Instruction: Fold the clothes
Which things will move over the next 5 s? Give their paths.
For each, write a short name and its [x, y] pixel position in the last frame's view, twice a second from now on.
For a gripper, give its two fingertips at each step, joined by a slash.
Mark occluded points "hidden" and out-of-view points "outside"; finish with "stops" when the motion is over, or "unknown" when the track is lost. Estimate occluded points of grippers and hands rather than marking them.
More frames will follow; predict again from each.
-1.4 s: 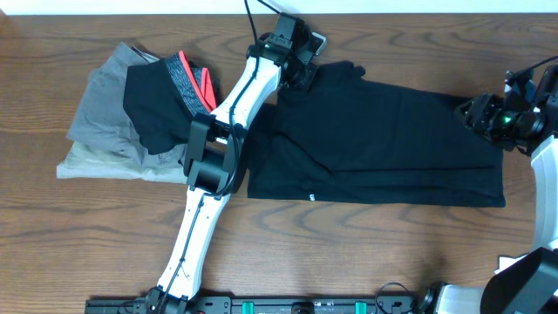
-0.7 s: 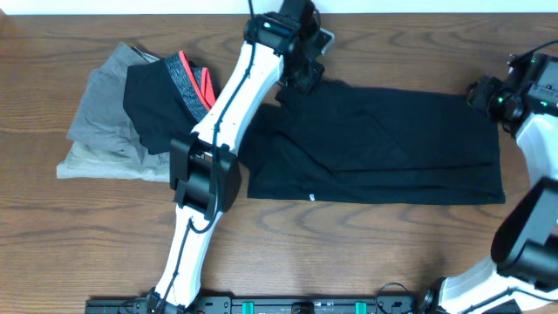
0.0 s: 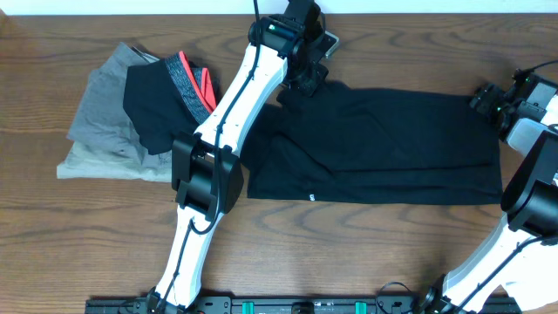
black t-shirt: [370, 144] [368, 148] [367, 151] [364, 156] [361, 162] [359, 162] [359, 162] [357, 164] [354, 166] [353, 168] [356, 170]
robot's left gripper: [313, 84]/[314, 85] [313, 84]/[314, 85] [299, 86]/[299, 87] [283, 117]/[283, 118] [278, 131]/[280, 132] [274, 138]/[284, 143] [273, 127]/[297, 141] [279, 147]/[280, 147] [276, 138]/[277, 138] [287, 160]/[288, 160] [287, 175]/[288, 175]
robot's right gripper: [480, 90]/[502, 104] [488, 100]/[488, 100] [519, 81]/[519, 81] [506, 119]/[506, 119] [515, 136]/[515, 136] [507, 129]/[526, 145] [501, 128]/[523, 146] stops

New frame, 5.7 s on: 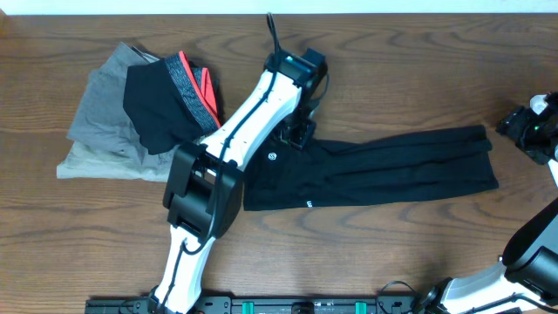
black t-shirt: [356, 170] [356, 170] [356, 170] [357, 169] [394, 165] [374, 165] [364, 166] stops
robot's left gripper: [278, 143]/[296, 152] [270, 145]/[283, 151] [265, 143]/[278, 148] [265, 143]/[275, 147] [225, 113]/[236, 115] [216, 100]/[229, 102] [216, 100]/[229, 102] [214, 104]/[236, 107] [220, 123]/[241, 125] stops
robot's right gripper: [500, 124]/[526, 143] [473, 143]/[498, 154] [473, 160]/[484, 166] [487, 162]/[487, 162] [534, 142]/[534, 142] [432, 133]/[432, 133] [387, 158]/[403, 159] [431, 147]/[434, 148] [381, 140]/[381, 140] [390, 127]/[391, 127] [407, 156]/[407, 156]

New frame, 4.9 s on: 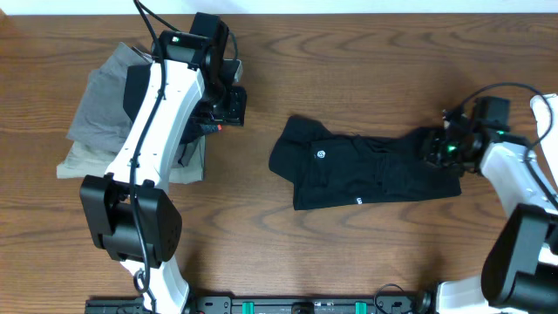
robot's right gripper: [415, 155]/[416, 155] [371, 128]/[372, 128] [413, 158]/[413, 159] [406, 157]/[408, 158] [383, 126]/[384, 126] [388, 152]/[403, 156] [379, 150]/[382, 151] [398, 147]/[410, 149] [409, 166]/[409, 166] [385, 147]/[385, 147] [377, 127]/[381, 128]

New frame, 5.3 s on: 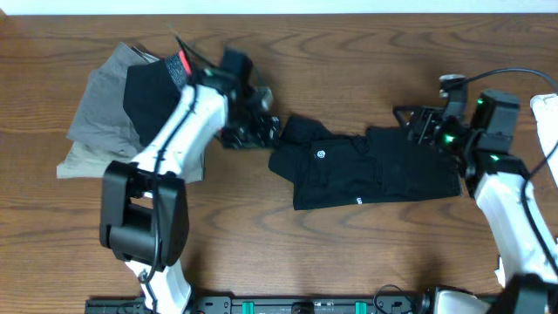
black t-shirt: [365, 165] [370, 166] [369, 167] [344, 166] [317, 154] [329, 161] [335, 163] [332, 162] [332, 162] [322, 148] [250, 104]
robot's left gripper: [253, 148]/[283, 150] [284, 158]/[314, 155] [310, 165]/[316, 164] [274, 151]/[275, 151] [303, 131]/[304, 132] [343, 155]/[361, 167] [300, 129]/[335, 150] [278, 137]/[307, 144] [302, 152]/[325, 163] [310, 158]/[311, 159] [218, 76]/[220, 77]
robot's right gripper: [395, 108]/[412, 109] [399, 109]/[416, 110] [398, 112]/[415, 113] [398, 112]/[416, 113] [399, 112]/[416, 113] [398, 115]/[416, 117] [398, 125]/[415, 128] stops

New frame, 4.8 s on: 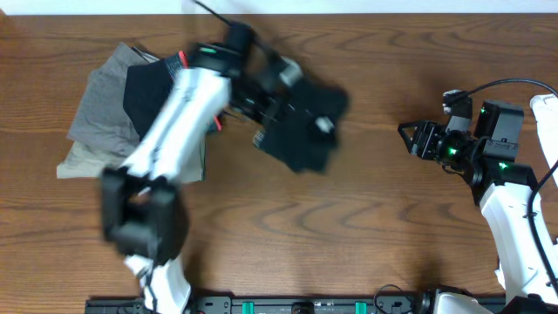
black t-shirt: [302, 123] [173, 77] [171, 87] stops
robot's left gripper: [284, 115]/[285, 115] [144, 85]/[146, 85] [82, 125]/[113, 109] [123, 88]/[178, 98] [129, 124]/[186, 136] [127, 123]/[185, 135] [127, 123]/[185, 135] [127, 123]/[185, 135] [127, 123]/[185, 135] [127, 123]/[185, 135] [127, 130]/[185, 142]
robot's right gripper: [400, 126]/[418, 130] [401, 122]/[418, 126] [401, 121]/[417, 125] [420, 98]/[444, 93] [419, 115]/[468, 105] [424, 117]/[474, 111] [432, 141]/[487, 138] [405, 168]/[458, 160] [398, 177]/[445, 172] stops

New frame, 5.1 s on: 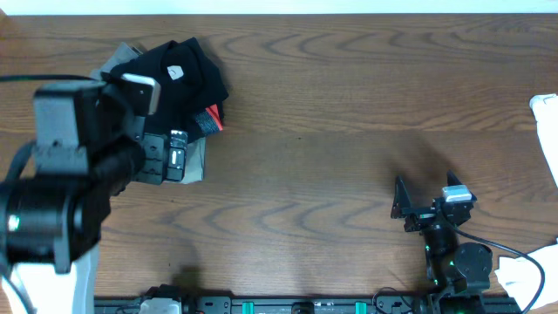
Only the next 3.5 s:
robot's left gripper: [124, 127]/[182, 139] [93, 136]/[164, 147] [115, 167]/[178, 174] [129, 177]/[185, 180] [150, 175]/[198, 178] stops

